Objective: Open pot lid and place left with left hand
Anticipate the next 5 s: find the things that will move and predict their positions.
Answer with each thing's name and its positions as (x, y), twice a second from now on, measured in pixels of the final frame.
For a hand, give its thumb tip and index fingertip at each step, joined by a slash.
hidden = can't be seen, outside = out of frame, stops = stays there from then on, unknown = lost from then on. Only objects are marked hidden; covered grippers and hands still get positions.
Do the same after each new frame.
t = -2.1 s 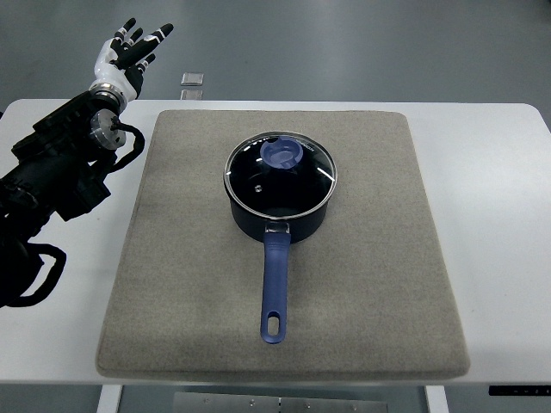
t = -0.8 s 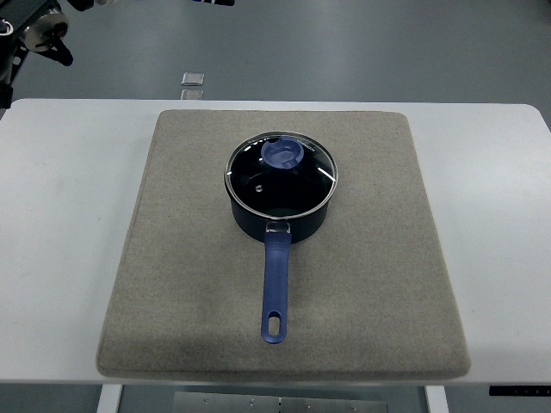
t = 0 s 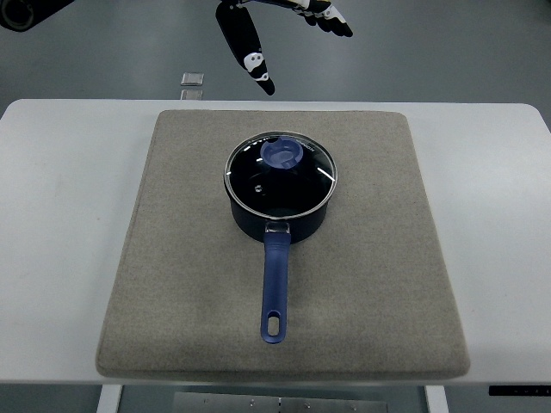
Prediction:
glass lid with blue knob: (281, 175) (281, 175) (281, 175) (281, 175) (280, 175) (278, 176) (277, 176) (277, 176) (275, 177) (269, 179) (267, 177)
black and white robot hand: (271, 93)/(350, 34) (240, 115)/(317, 84) (240, 145)/(318, 126) (232, 161)/(310, 145) (229, 167)/(307, 150) (229, 169)/(307, 152) (232, 170)/(307, 154) (232, 172)/(307, 158) (239, 172)/(303, 159) (247, 171)/(295, 161) (248, 169)/(294, 158)

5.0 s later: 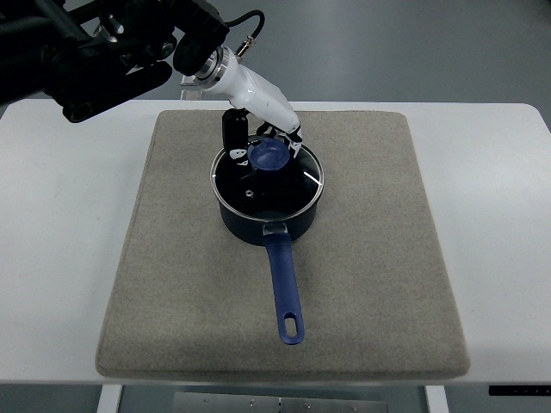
glass lid with blue knob: (267, 178) (273, 164) (252, 126) (187, 119) (165, 150) (166, 171) (170, 177) (169, 179) (168, 178) (173, 178) (176, 177)
black and white robot hand: (248, 169)/(294, 159) (253, 157)/(299, 145) (233, 121)/(272, 109) (170, 116)/(207, 104) (149, 146)/(186, 135) (150, 168)/(186, 156) (156, 175)/(189, 162) (157, 177)/(188, 163) (155, 177)/(186, 163) (160, 177)/(189, 162) (165, 176)/(194, 160)

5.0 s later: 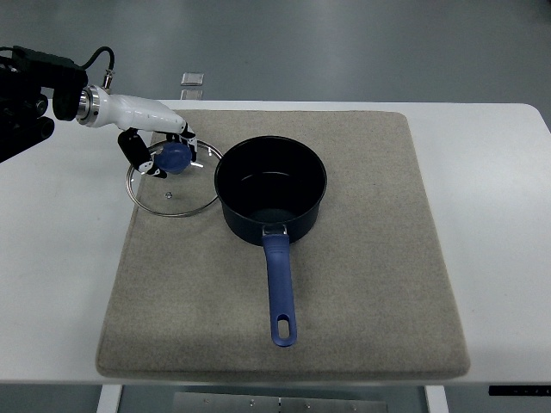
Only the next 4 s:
black and white robot hand: (165, 176)/(195, 160) (169, 169)/(207, 143) (176, 127)/(201, 85) (186, 54)/(173, 0) (193, 36)/(156, 0) (194, 37)/(152, 1) (172, 33)/(132, 7) (156, 23)/(117, 8) (153, 6)/(114, 2)

